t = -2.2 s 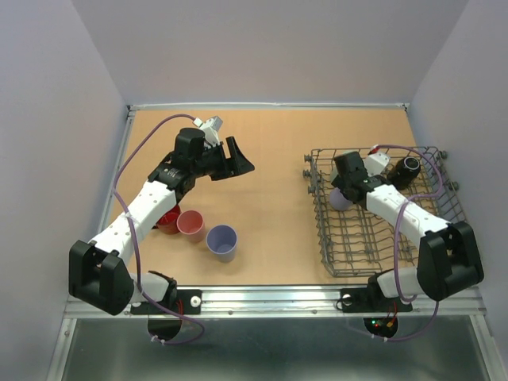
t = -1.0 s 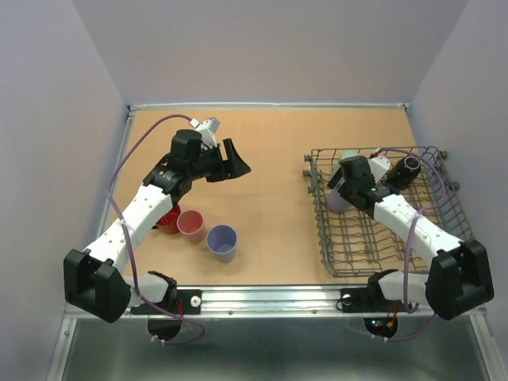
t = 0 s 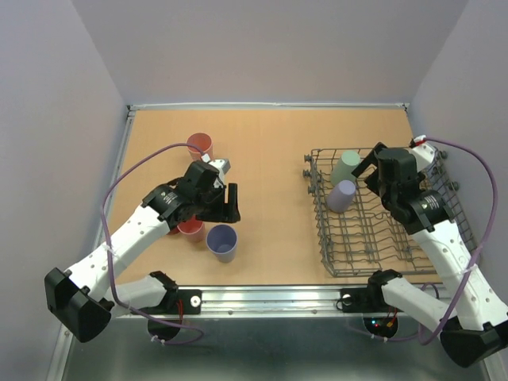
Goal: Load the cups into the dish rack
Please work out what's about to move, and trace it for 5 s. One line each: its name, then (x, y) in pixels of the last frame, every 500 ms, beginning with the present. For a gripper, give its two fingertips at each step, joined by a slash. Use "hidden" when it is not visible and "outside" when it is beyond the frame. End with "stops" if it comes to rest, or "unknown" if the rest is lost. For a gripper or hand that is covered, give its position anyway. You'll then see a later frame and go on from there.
large lavender cup: (221, 243) (221, 243) (221, 243) (235, 237) (269, 158) (294, 129) (296, 123) (299, 128) (301, 127) (309, 138) (353, 155)
robot's left gripper: (219, 216)/(239, 218) (222, 232)/(243, 233) (233, 244)/(247, 245) (248, 233)/(248, 233) (275, 156)/(275, 156) (285, 125)/(285, 125) (284, 120)/(284, 120) (283, 126)/(283, 126) (287, 124)/(287, 124) (287, 134)/(288, 128) (247, 140)/(264, 135)
robot's right gripper: (361, 165)/(387, 183) (363, 167)/(389, 185) (367, 169)/(393, 187) (368, 175)/(395, 192) (349, 147)/(370, 162) (329, 131)/(341, 146) (326, 118)/(331, 133) (318, 113)/(318, 126) (306, 114)/(306, 124) (309, 120)/(313, 132) (360, 134)/(374, 150)

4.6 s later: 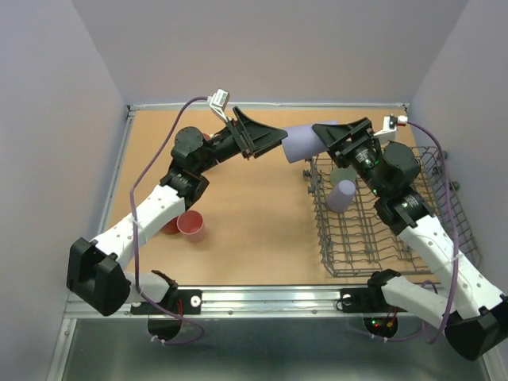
large lavender cup: (310, 141) (363, 158) (379, 186) (374, 203) (369, 208) (366, 209) stops
robot's left gripper: (281, 138)/(285, 131) (238, 141)/(258, 137) (224, 160)/(248, 158) (222, 164)/(247, 163) (221, 164)/(246, 164) (221, 165)/(246, 165) (222, 165)/(246, 165) (222, 165)/(246, 165) (209, 168)/(235, 165) (181, 161)/(205, 151) (178, 151)/(196, 142)
robot's right gripper: (316, 124)/(322, 137) (367, 141)/(383, 158) (383, 167)/(403, 184) (376, 189)/(396, 204) (371, 191)/(389, 205) (369, 194)/(387, 209) (368, 195)/(385, 209) (364, 193)/(387, 210) (374, 169)/(398, 188) (366, 163)/(390, 181) (365, 161)/(389, 177)

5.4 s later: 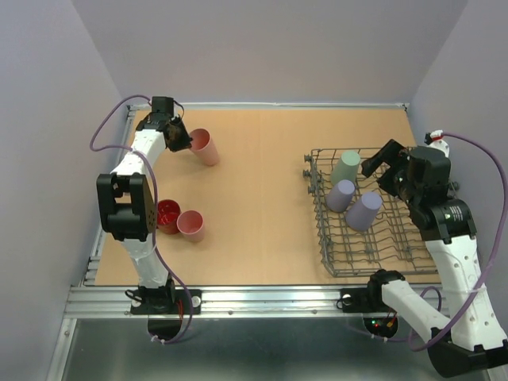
tall salmon-pink cup: (204, 147) (230, 122) (286, 128) (309, 113) (314, 110) (321, 116) (323, 117) (335, 120) (361, 128) (406, 164) (430, 199)
robot's left gripper: (190, 146)/(190, 146) (212, 120)/(212, 120) (272, 130)/(272, 130) (288, 115)/(288, 115) (294, 114)/(294, 114) (301, 120)/(301, 120) (305, 121)/(305, 121) (303, 126)/(303, 123) (264, 146)/(266, 134) (239, 152)/(247, 143) (220, 156)/(230, 148)
robot's right gripper: (366, 162)/(391, 178) (351, 133)/(369, 150) (347, 135)/(353, 155) (353, 118)/(352, 140) (351, 104)/(347, 124) (352, 97)/(345, 115) (329, 102)/(324, 118) (330, 103)/(328, 117) (367, 107)/(380, 125) (417, 147)/(437, 166) (442, 178)/(458, 198)

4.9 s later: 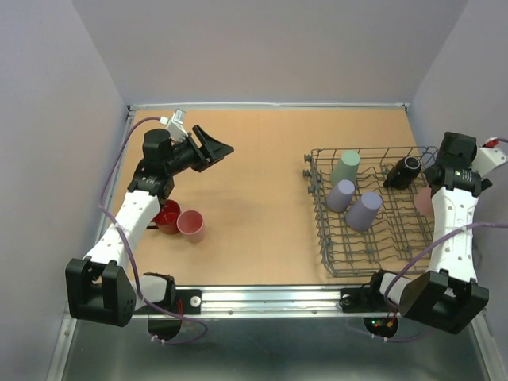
tall salmon-pink cup: (432, 197) (424, 205) (422, 201) (420, 197) (418, 195) (417, 193) stops
robot's left gripper: (223, 156)/(232, 148) (215, 157)/(226, 151) (214, 156)/(225, 151) (214, 156)/(225, 151) (215, 156)/(226, 151) (215, 156)/(226, 151) (215, 156)/(226, 151) (209, 162)/(220, 157) (192, 187)/(206, 181) (201, 214)/(215, 208) (201, 215)/(214, 208)
robot's right gripper: (442, 179)/(459, 199) (433, 192)/(447, 211) (433, 185)/(445, 204) (430, 182)/(441, 201) (429, 179)/(440, 198) (425, 174)/(440, 198) (429, 167)/(446, 192) (430, 141)/(446, 166) (297, 137)/(325, 144) (284, 168)/(313, 171) (290, 168)/(319, 170)

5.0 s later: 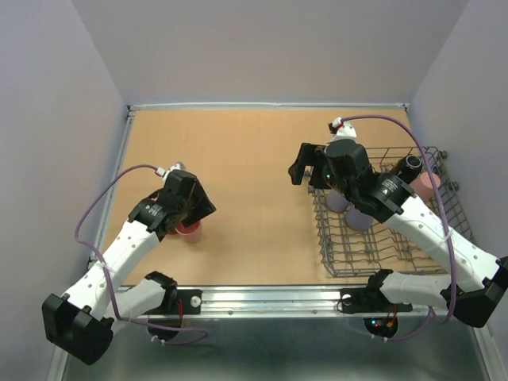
short pink cup: (189, 227) (189, 226) (191, 227) (212, 206) (264, 148) (283, 140) (282, 132) (284, 131) (301, 134) (373, 150) (410, 186)
robot's left gripper: (201, 215)/(214, 208) (195, 212)/(208, 204) (201, 224)/(208, 220) (216, 206)/(216, 206) (258, 142)/(258, 142) (268, 134)/(268, 134) (264, 128)/(264, 128) (263, 128)/(263, 128) (269, 135)/(266, 128) (243, 161)/(256, 154) (226, 175)/(241, 169)
robot's right gripper: (290, 168)/(319, 170) (291, 172)/(319, 173) (295, 174)/(324, 176) (303, 173)/(332, 177) (290, 164)/(315, 169) (282, 139)/(304, 147) (284, 121)/(301, 131) (270, 118)/(283, 127) (285, 117)/(301, 126) (361, 127)/(386, 140) (416, 177)/(437, 195)

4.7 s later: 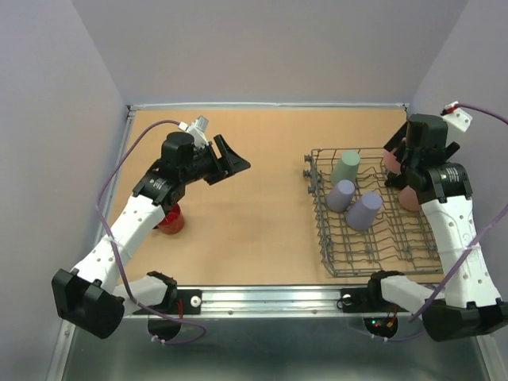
short pink cup: (402, 156) (416, 205) (420, 221) (425, 228) stops
robot's left gripper: (235, 171)/(249, 164) (221, 175)/(236, 169) (222, 178)/(236, 173) (223, 178)/(236, 173) (223, 180)/(236, 176) (222, 179)/(235, 174) (223, 179)/(235, 174) (224, 179)/(236, 175) (223, 181)/(235, 176) (200, 184)/(214, 179) (159, 198)/(173, 192)
robot's right gripper: (399, 141)/(423, 158) (417, 195)/(436, 215) (424, 213)/(437, 235) (435, 223)/(443, 245) (438, 223)/(445, 245) (437, 221)/(444, 243) (436, 212)/(447, 238) (452, 193)/(463, 221) (459, 153)/(469, 184) (342, 119)/(358, 138) (307, 158)/(322, 167)

